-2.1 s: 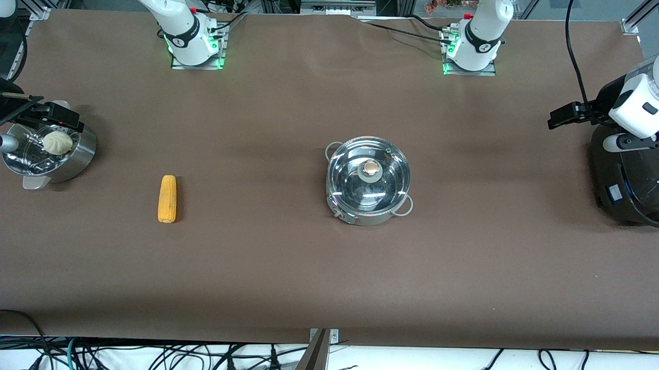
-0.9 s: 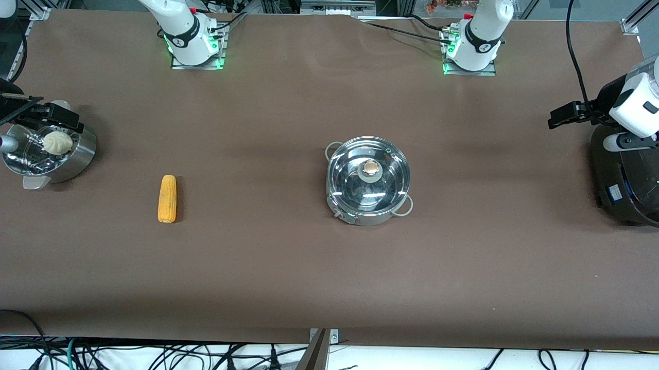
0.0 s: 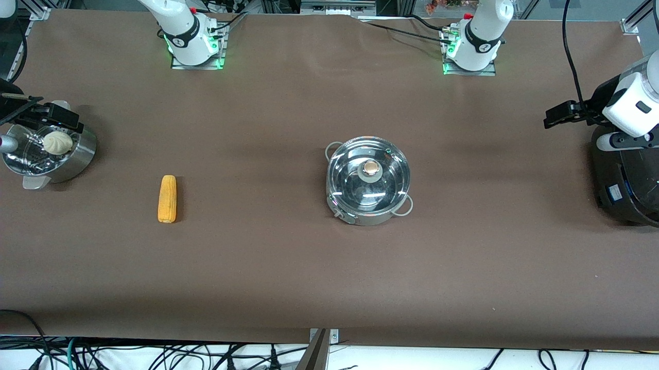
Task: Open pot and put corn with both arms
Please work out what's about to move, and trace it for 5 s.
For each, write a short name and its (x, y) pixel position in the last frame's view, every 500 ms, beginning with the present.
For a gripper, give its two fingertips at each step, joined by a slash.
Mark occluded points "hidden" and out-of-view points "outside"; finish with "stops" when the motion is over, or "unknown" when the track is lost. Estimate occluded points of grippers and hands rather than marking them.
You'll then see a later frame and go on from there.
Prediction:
robot's left gripper: (546, 124)/(586, 121) (547, 124)/(587, 121) (541, 123)/(580, 121) (513, 122)/(552, 120) (458, 130)/(496, 126) (408, 133)/(443, 130) (375, 147)/(408, 145) (357, 152)/(388, 151) (355, 160)/(384, 160) (356, 167)/(384, 167) (357, 167)/(382, 167)
robot's right gripper: (39, 126)/(80, 129) (37, 127)/(78, 130) (34, 132)/(76, 135) (46, 153)/(85, 157) (69, 179)/(105, 182) (113, 208)/(143, 210) (140, 213)/(168, 215) (149, 211)/(176, 212) (155, 209)/(181, 208) (147, 207)/(174, 205) (149, 202)/(176, 200)

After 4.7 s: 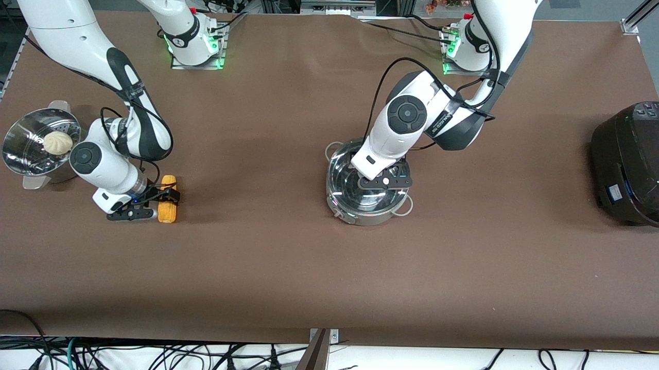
yellow corn cob: (167, 198) (167, 198) (166, 199) (165, 199) (164, 200) (179, 197) (230, 182) (281, 168) (332, 168) (353, 171) (362, 173)
glass pot lid with knob: (369, 174) (369, 174) (369, 174) (369, 173) (382, 173) (415, 176) (452, 185) (488, 193) (484, 192) stops
robot's left gripper: (357, 167)/(384, 167) (357, 167)/(382, 167) (361, 168)/(377, 168) (361, 168)/(377, 168) (367, 165)/(384, 165) (410, 168)/(428, 168) (467, 178)/(484, 181) (491, 185)/(506, 189) (481, 184)/(495, 188) (478, 181)/(493, 186) (491, 182)/(518, 188)
robot's right gripper: (147, 204)/(174, 203) (150, 201)/(176, 199) (150, 202)/(176, 199) (159, 202)/(172, 200) (162, 203)/(171, 201) (159, 201)/(169, 199) (197, 183)/(208, 181) (269, 166)/(281, 165) (330, 170)/(342, 170) (349, 171)/(359, 171) (359, 174)/(370, 174)

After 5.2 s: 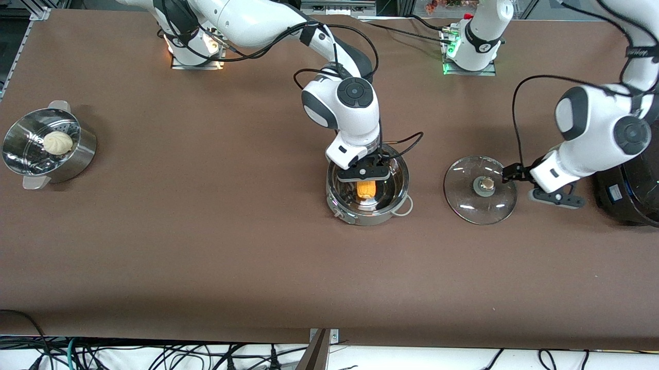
robot's left gripper: (504, 181)/(533, 187) (539, 154)/(574, 157) (560, 133)/(601, 132) (562, 133)/(602, 132) (562, 133)/(603, 132) (562, 133)/(603, 131) (562, 132)/(603, 131) (559, 132)/(600, 130) (556, 133)/(596, 130) stops
robot's right gripper: (361, 175)/(371, 175) (359, 178)/(369, 178) (358, 179)/(370, 178) (350, 176)/(379, 174) (347, 171)/(377, 169) (323, 178)/(356, 175) (261, 189)/(298, 188) (201, 203)/(239, 203) (125, 197)/(165, 201) (71, 179)/(114, 185) (60, 163)/(100, 171)

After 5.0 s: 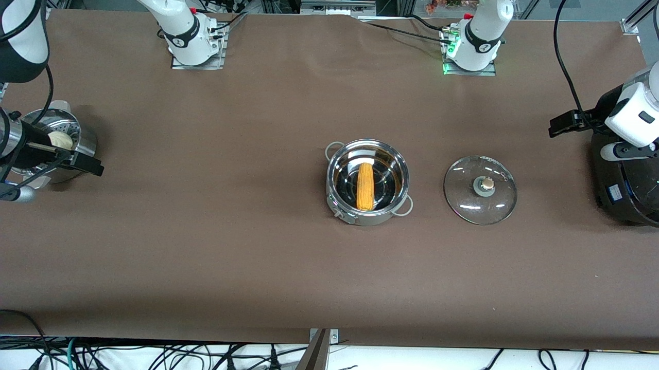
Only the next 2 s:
robot's left gripper: (551, 133)/(592, 129) (551, 133)/(592, 129) (544, 132)/(583, 129) (541, 133)/(579, 131) (540, 134)/(579, 132)
robot's right gripper: (60, 163)/(100, 171) (44, 148)/(84, 158) (47, 132)/(87, 140) (44, 129)/(85, 135) (46, 126)/(87, 131)

